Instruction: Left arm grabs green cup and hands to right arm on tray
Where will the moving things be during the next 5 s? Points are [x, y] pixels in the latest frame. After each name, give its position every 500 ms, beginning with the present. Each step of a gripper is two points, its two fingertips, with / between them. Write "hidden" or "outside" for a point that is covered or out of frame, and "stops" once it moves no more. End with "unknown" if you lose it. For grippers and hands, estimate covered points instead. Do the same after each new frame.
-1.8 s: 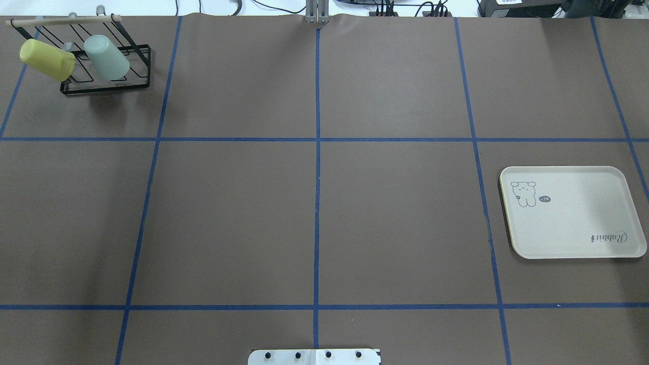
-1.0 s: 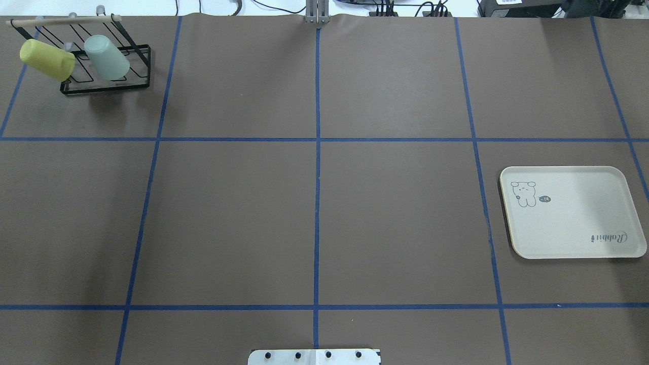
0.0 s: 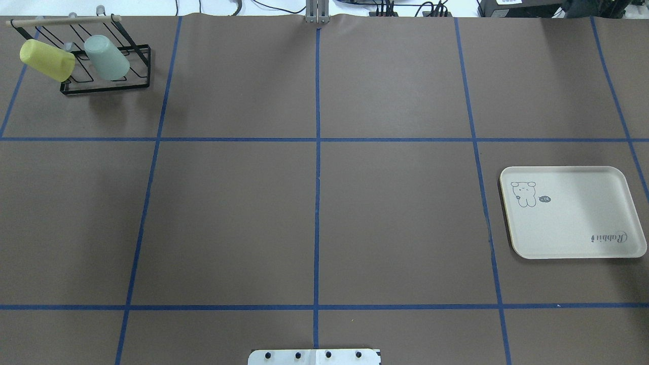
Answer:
pale green cup: [107, 57] [107, 57] [107, 57] [107, 57] [107, 57] [107, 56] [107, 55] [98, 37] [83, 20] [88, 19] [120, 20]
left gripper: outside outside outside outside [120, 53]/[98, 63] [118, 53]/[99, 62] [117, 52]/[99, 61] [106, 33]/[89, 42] [89, 15]/[73, 25] [94, 10]/[77, 22] [124, 8]/[107, 22]
right gripper: outside outside outside outside [588, 87]/[590, 92] [588, 87]/[590, 92] [588, 87]/[590, 92] [587, 86]/[590, 91] [586, 84]/[588, 89] [559, 74]/[562, 79] [523, 58]/[531, 68]

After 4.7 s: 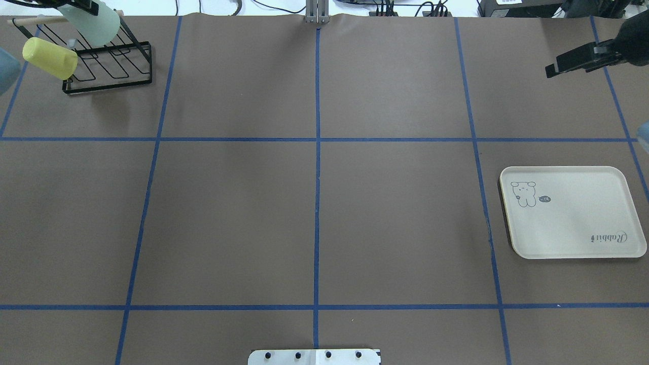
pale green cup: [92, 19] [136, 21] [180, 22] [204, 21] [227, 41] [252, 47] [272, 56] [287, 69] [302, 82] [305, 85] [306, 85]
left gripper: [98, 10]/[81, 22] [140, 7]/[123, 22] [181, 4]/[165, 22] [200, 0]/[186, 21] [219, 17]/[206, 44] [242, 18]/[228, 53] [261, 24]/[246, 62] [276, 38]/[261, 75] [290, 52]/[276, 89] [295, 56]/[281, 92] [296, 56]/[282, 92]
right gripper: [546, 69]/[550, 74] [510, 52]/[519, 65] [474, 35]/[489, 56] [445, 8]/[454, 52] [427, 1]/[418, 47] [402, 2]/[382, 65] [387, 5]/[363, 76] [379, 8]/[354, 77] [371, 11]/[346, 78] [360, 14]/[340, 78] [347, 25]/[332, 72]

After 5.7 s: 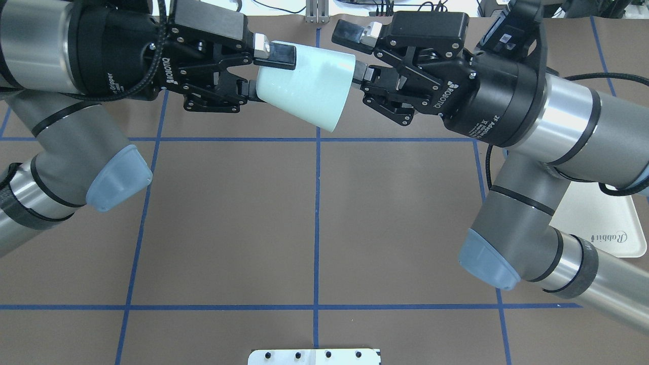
pale green cup: [307, 85] [307, 85] [307, 83] [309, 80] [318, 79] [346, 75] [406, 76] [485, 82] [558, 114] [608, 143] [614, 154]
left gripper: [296, 57]/[282, 92] [296, 57]/[282, 92] [296, 57]/[282, 92] [293, 52]/[278, 96] [289, 47]/[273, 99] [287, 48]/[271, 98] [270, 64]/[251, 102] [244, 90]/[219, 109] [168, 98]/[151, 103] [57, 111]/[47, 112] outside
right gripper: [334, 31]/[323, 67] [326, 35]/[319, 64] [322, 42]/[317, 62] [322, 47]/[318, 61] [330, 50]/[326, 63] [350, 49]/[350, 61] [401, 54]/[405, 64] [471, 66]/[477, 71] [537, 100]/[544, 101] [583, 135]/[590, 131] [589, 150]/[596, 144]

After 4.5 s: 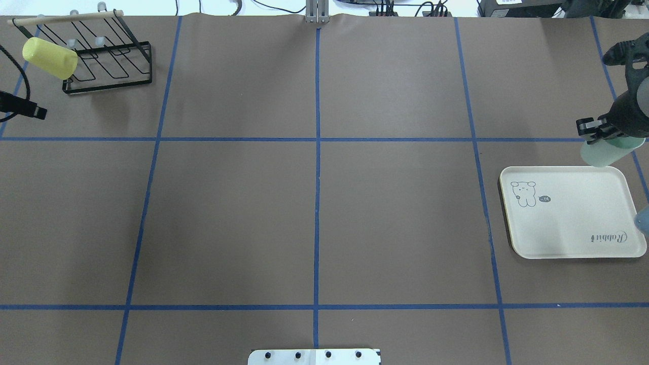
pale green cup: [611, 146] [614, 155] [607, 168] [598, 181] [586, 189] [568, 197] [562, 198] stops
right gripper: [586, 138]/[593, 134] [590, 151]/[596, 145] [585, 166]/[591, 161] [577, 179]/[583, 174] [565, 188]/[572, 183] [545, 196]/[552, 192] [539, 196]/[546, 192] [559, 183]/[565, 177] [587, 166]/[591, 159] outside outside

